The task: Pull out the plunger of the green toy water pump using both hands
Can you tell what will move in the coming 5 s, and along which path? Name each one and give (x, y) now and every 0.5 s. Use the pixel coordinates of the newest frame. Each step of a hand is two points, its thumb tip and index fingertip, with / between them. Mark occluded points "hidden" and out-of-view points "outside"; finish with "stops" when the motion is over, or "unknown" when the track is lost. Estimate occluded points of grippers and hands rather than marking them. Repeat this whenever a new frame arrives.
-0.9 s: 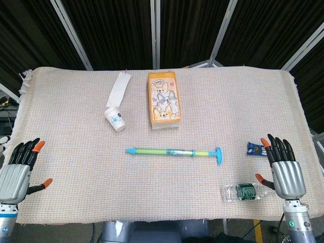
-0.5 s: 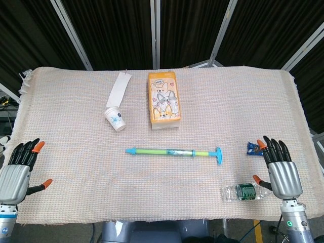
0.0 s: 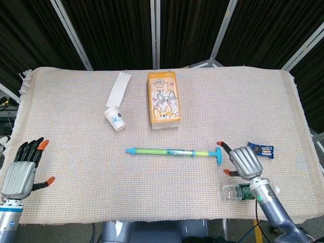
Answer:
green toy water pump: (174, 152) (174, 152) (174, 152) (173, 153) (173, 155) (171, 158) (169, 158) (169, 157) (168, 157) (165, 154) (162, 150)
left robot hand: (54, 178)/(48, 141) (54, 176)/(48, 139) (54, 176)/(48, 139) (56, 175)/(51, 139) (74, 172)/(73, 143) (110, 166)/(114, 150) (134, 165)/(139, 150) (139, 166)/(143, 152) (137, 163)/(140, 153) (124, 159)/(125, 150) (111, 156)/(111, 147)
right robot hand: (224, 170)/(217, 143) (207, 162)/(201, 145) (207, 160)/(203, 148) (207, 158)/(204, 150) (206, 159)/(205, 152) (205, 160)/(204, 154) (204, 160)/(202, 153) (204, 160)/(202, 153) (205, 160)/(204, 153) (210, 157)/(209, 151) (217, 153)/(217, 147)

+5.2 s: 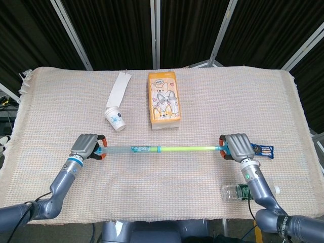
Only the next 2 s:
left robot hand: (106, 154)/(106, 146) (95, 152)/(95, 144) (91, 152)/(91, 134) (81, 152)/(77, 117) (69, 150)/(61, 113)
right robot hand: (221, 151)/(221, 145) (229, 147)/(229, 141) (229, 149)/(229, 133) (234, 156)/(235, 121) (244, 159)/(246, 123)

